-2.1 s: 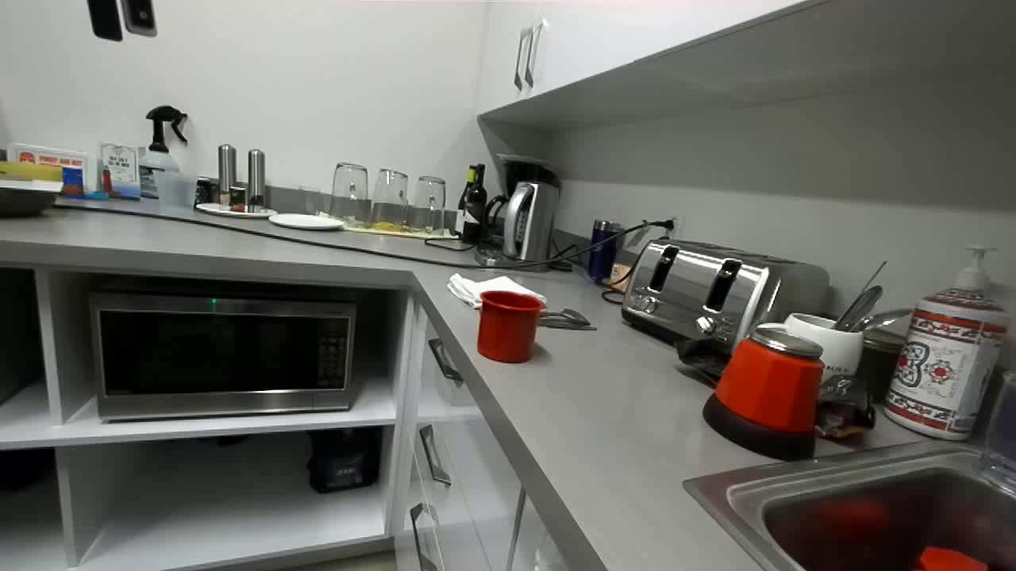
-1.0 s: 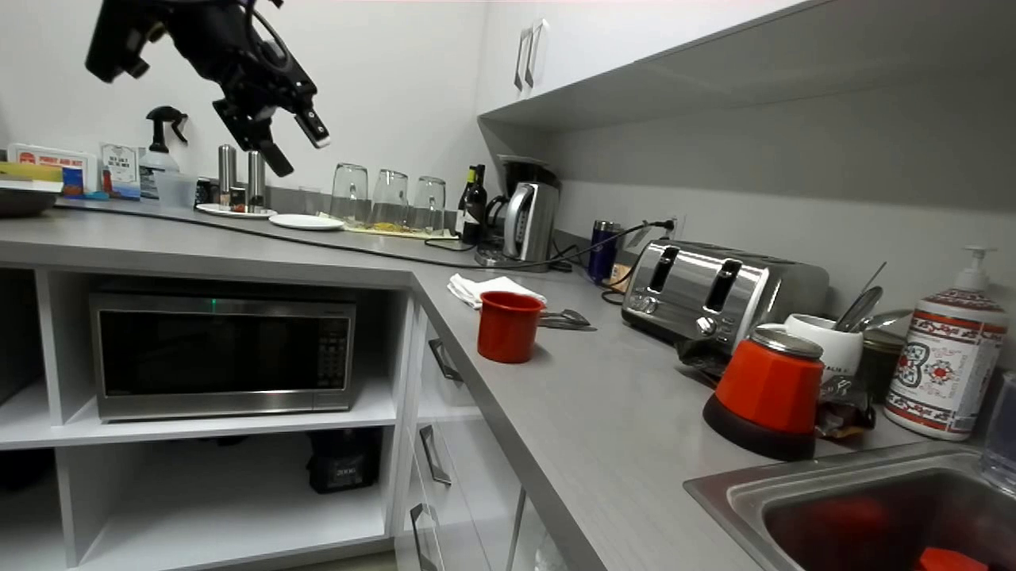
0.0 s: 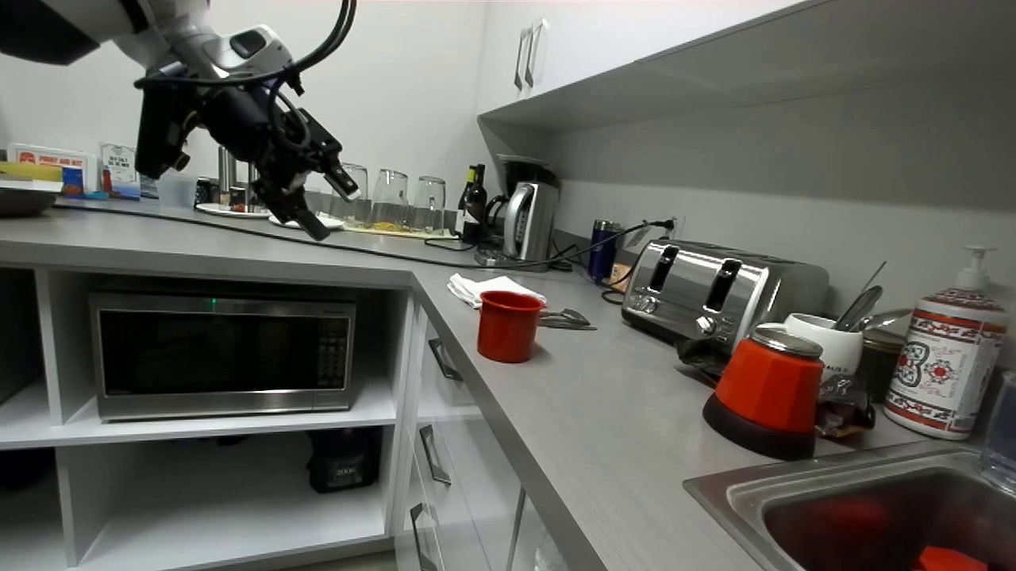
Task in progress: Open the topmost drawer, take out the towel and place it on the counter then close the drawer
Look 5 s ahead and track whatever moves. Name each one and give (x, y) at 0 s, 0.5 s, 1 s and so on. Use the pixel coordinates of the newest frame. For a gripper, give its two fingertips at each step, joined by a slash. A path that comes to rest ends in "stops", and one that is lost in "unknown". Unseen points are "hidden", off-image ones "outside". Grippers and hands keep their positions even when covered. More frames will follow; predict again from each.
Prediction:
gripper: (357, 201)/(329, 237) (374, 265)/(348, 308) (392, 307)/(364, 352) (403, 305)/(379, 351) (402, 311)/(381, 358) (402, 331)/(384, 376) (412, 340)/(396, 380) (426, 343)/(412, 382) (439, 348)/(427, 385) (452, 350)/(442, 383) (455, 357)/(452, 369)

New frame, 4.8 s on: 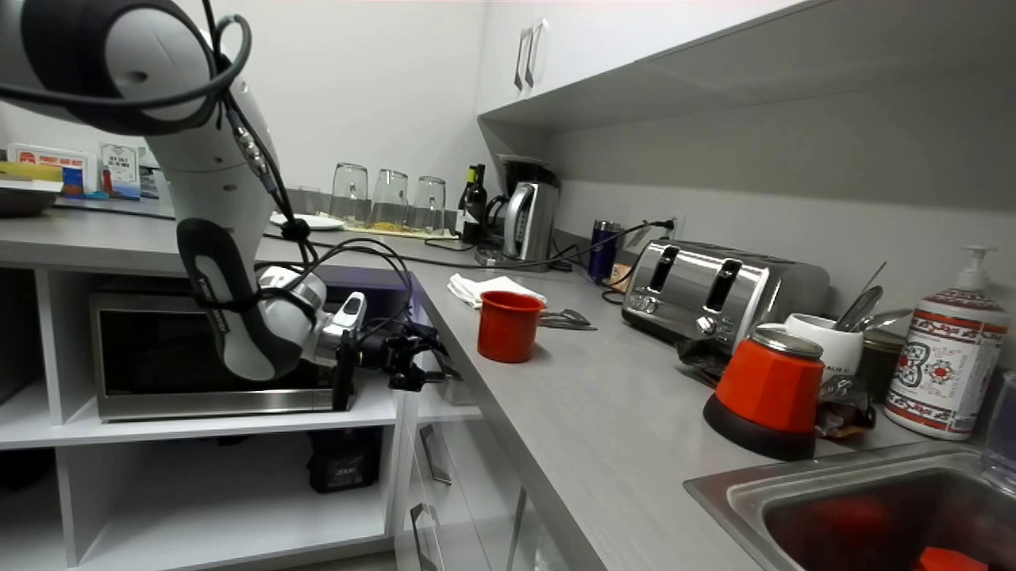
white drawer with metal handle: (463, 425) (463, 425) (463, 425) (462, 425) (455, 426) (428, 428) (376, 432) stops
white towel with red stripes: hidden hidden hidden hidden hidden (437, 447) (369, 451) stops
gripper: (456, 357)/(449, 378) (454, 357)/(453, 361) (454, 356)/(453, 360) (449, 354)/(448, 359) (431, 354)/(430, 359) (371, 352)/(370, 356) (300, 349)/(298, 354) (289, 339)/(283, 356) (259, 314)/(239, 354) (273, 280)/(237, 314) (335, 270)/(289, 286)

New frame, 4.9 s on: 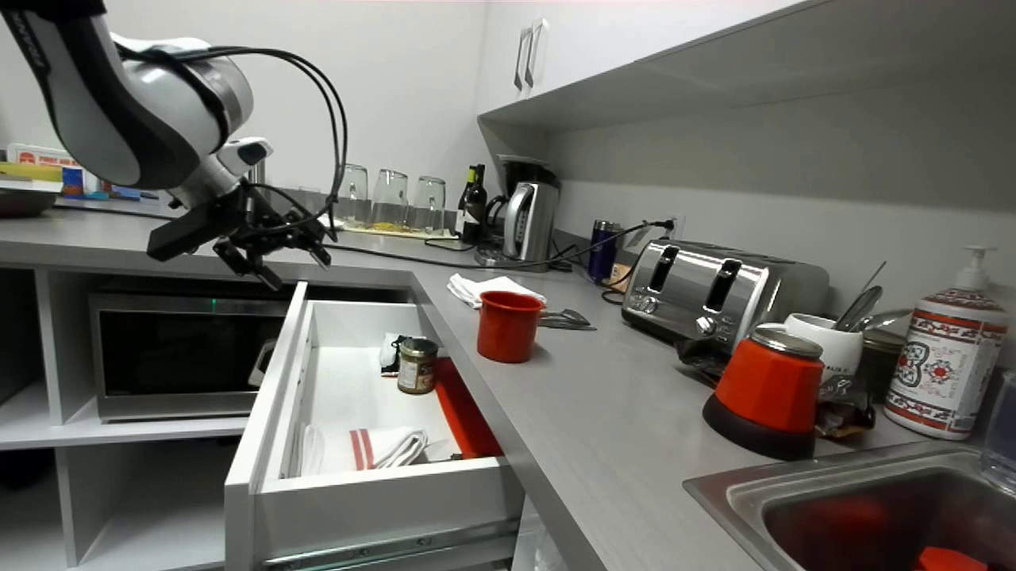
gripper: (327, 267)/(281, 286) (374, 292)/(329, 300) (393, 341)/(350, 343) (408, 387)/(367, 386) (410, 396)/(371, 398) (409, 402)/(372, 407) (410, 415)/(375, 419) (418, 424)/(385, 427) (427, 441)/(394, 441) (430, 424)/(396, 424) (420, 417)/(387, 417)

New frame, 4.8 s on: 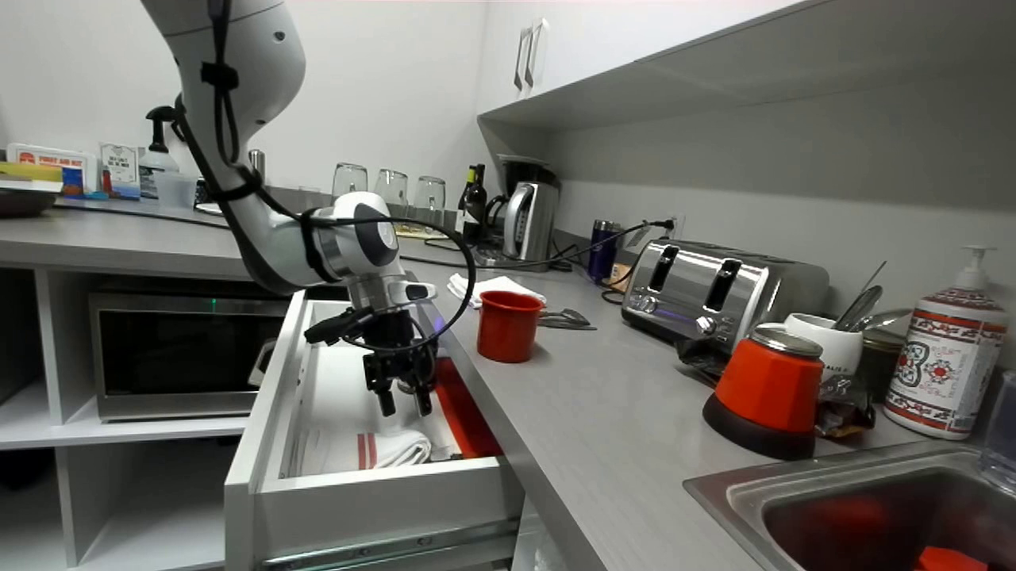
white towel with red stripes: (367, 454) (367, 454) (367, 454) (367, 455) (368, 456) (367, 456) (364, 455) (362, 450) (360, 431) (360, 400) (365, 356)
gripper: (426, 416)/(392, 417) (418, 424)/(386, 423) (425, 432)/(392, 430) (424, 433)/(391, 431) (429, 450)/(399, 447) (429, 460)/(410, 458) (420, 461)/(414, 461) (419, 451)/(414, 450) (412, 405)/(407, 405) (404, 367)/(399, 367) (402, 323)/(396, 323)

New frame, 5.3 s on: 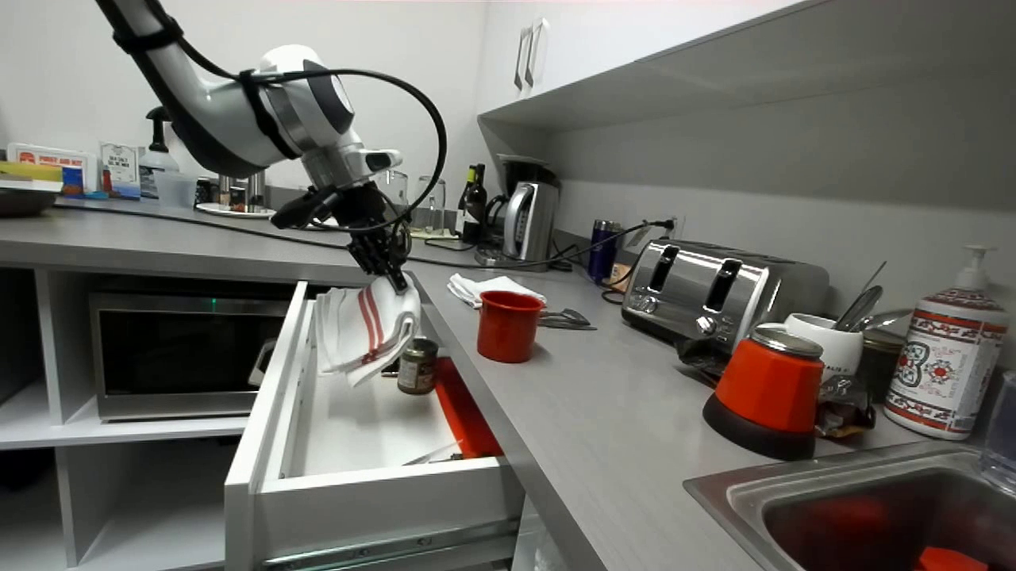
white towel with red stripes: (368, 328) (394, 275) (448, 226) (502, 221) (520, 247) (528, 280) (535, 312) stops
gripper: (404, 293)/(398, 294) (424, 236)/(419, 238) (475, 178)/(470, 182) (534, 179)/(529, 183) (541, 208)/(536, 212) (537, 232)/(531, 237) (547, 219)/(527, 237) (539, 187)/(514, 210) (516, 189)/(490, 208) (471, 209)/(441, 227) (408, 231)/(375, 252)

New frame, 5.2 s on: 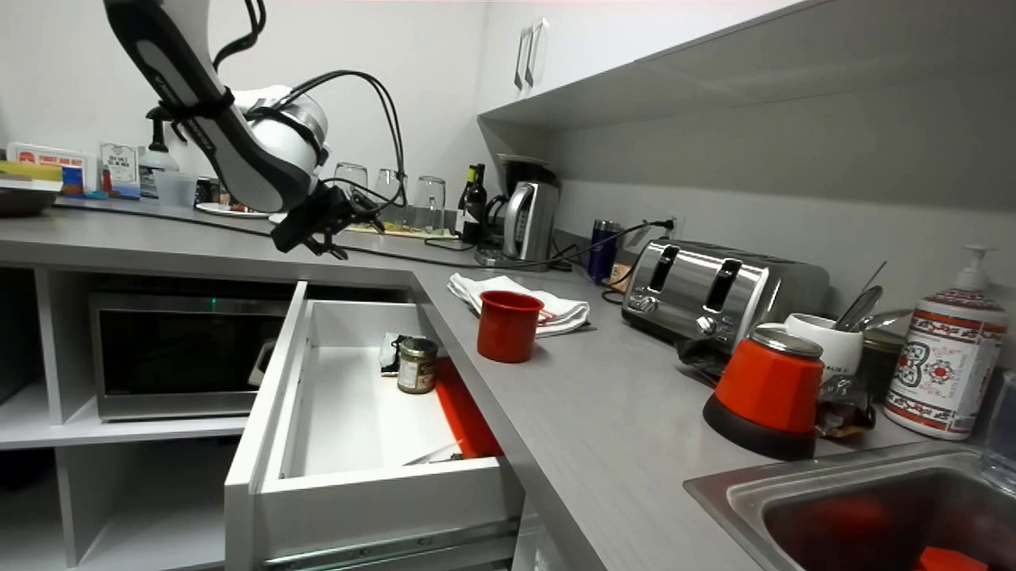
white drawer with metal handle: (373, 433) (373, 433) (373, 433) (373, 433) (373, 433) (375, 433) (392, 432) (414, 430) (437, 428) (446, 427) (449, 427)
gripper: (383, 235)/(348, 258) (303, 238)/(266, 268) (238, 295)/(196, 333) (264, 320)/(218, 354) (275, 346)/(227, 376) (276, 356)/(230, 382) (298, 367)/(255, 387) (356, 355)/(321, 373) (402, 343)/(372, 364) (408, 330)/(388, 350) (422, 330)/(413, 354)

